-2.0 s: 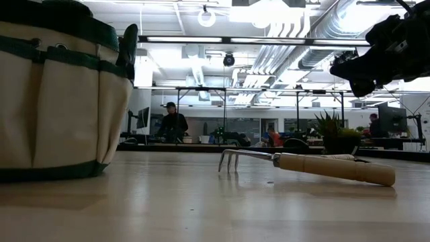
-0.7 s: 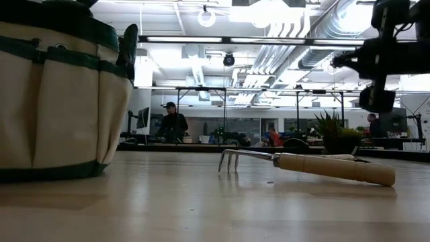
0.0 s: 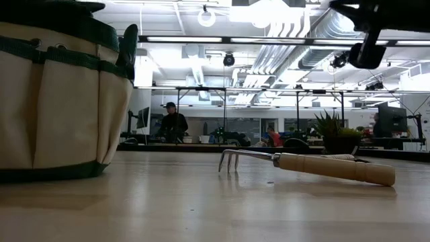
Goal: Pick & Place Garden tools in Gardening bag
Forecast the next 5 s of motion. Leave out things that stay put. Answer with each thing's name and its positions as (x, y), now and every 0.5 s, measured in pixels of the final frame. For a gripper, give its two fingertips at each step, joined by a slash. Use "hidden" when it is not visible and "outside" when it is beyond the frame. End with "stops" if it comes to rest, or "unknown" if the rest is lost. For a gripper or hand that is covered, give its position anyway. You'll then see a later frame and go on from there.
robot's left gripper: (104, 4)/outside (92, 2)/outside (83, 8)/outside (81, 11)/outside (81, 13)/outside (81, 13)/outside (81, 14)/outside (80, 21)/outside stops
robot's right gripper: (328, 6)/(328, 6) (326, 0)/(326, 0) (338, 56)/(338, 56) (332, 76)/(332, 77) (361, 146)/(361, 146) (352, 150)/(352, 150) (360, 148)/(360, 148) (360, 147)/(360, 147) (321, 115)/(321, 115) (322, 112)/(322, 112) (315, 136)/(315, 136)

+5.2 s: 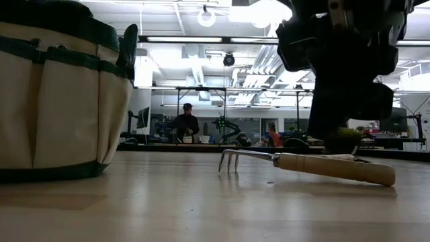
wooden-handled hand rake: (314, 167) (314, 167) (314, 167) (314, 167) (315, 167) (315, 166) (316, 165) (297, 81) (269, 20) hidden hidden
robot's left gripper: (79, 21)/outside (79, 21)/outside (78, 25)/outside (78, 25)/outside (78, 26)/outside (78, 27)/outside (77, 29)/outside (75, 17)/outside outside outside outside
robot's right gripper: (315, 136)/(315, 136) (315, 130)/(322, 144) (315, 141)/(316, 152) (345, 183)/(340, 185) (367, 194)/(356, 188) (370, 207)/(365, 204) (370, 181)/(366, 180) (349, 88)/(343, 88) (299, 22)/(293, 20) (273, 12)/(268, 10) (269, 1)/outside

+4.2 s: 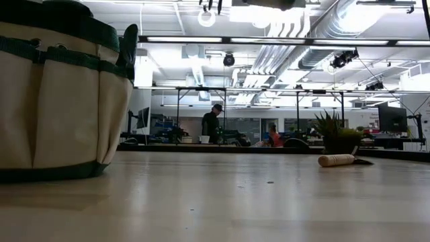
wooden-handled hand rake: (255, 2) hidden hidden hidden hidden hidden hidden hidden hidden hidden (179, 2)
robot's right gripper: (282, 12)/(277, 11) (273, 13)/(268, 11) outside outside outside outside outside outside outside outside outside

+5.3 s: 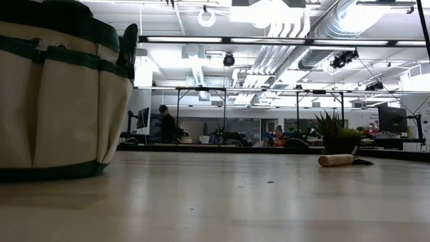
wooden-handled hand rake: (171, 1) hidden (167, 1) (162, 1) hidden hidden hidden hidden hidden hidden hidden
robot's right gripper: outside outside outside outside outside outside outside outside/(285, 22) outside/(322, 28) outside/(347, 31) (377, 8)/(348, 46)

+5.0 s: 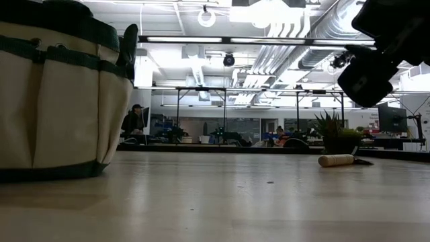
robot's left gripper: outside outside outside outside outside outside outside outside outside (77, 13)/(87, 8) (106, 29)/(116, 25)
robot's right gripper: (377, 8)/(348, 46) (379, 10)/(349, 49) (378, 10)/(349, 49) (378, 11)/(349, 49) (378, 11)/(349, 49) (378, 11)/(349, 49) (378, 11)/(349, 49) (378, 11)/(349, 49) (378, 11)/(349, 49) (378, 13)/(349, 50) (378, 17)/(349, 54)

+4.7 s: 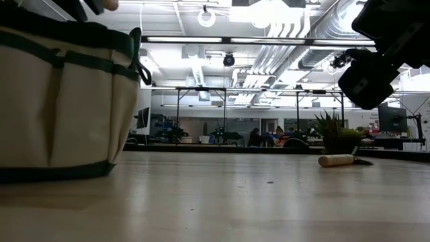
wooden-handled hand rake: (91, 3) (88, 4) (86, 5) (84, 7) (73, 12) (61, 16) (50, 22) (47, 23) (49, 21) (48, 20) (44, 21)
robot's left gripper: (91, 23)/(101, 19) (113, 24)/(123, 20) (110, 41)/(119, 38) (127, 40)/(136, 37) (97, 47)/(106, 45) (105, 55)/(114, 53) (93, 65)/(102, 63) (93, 60)/(102, 59) (94, 65)/(104, 64) (86, 62)/(95, 60) (80, 66)/(96, 64)
robot's right gripper: (378, 13)/(349, 51) (378, 17)/(349, 54) (379, 20)/(350, 57) stops

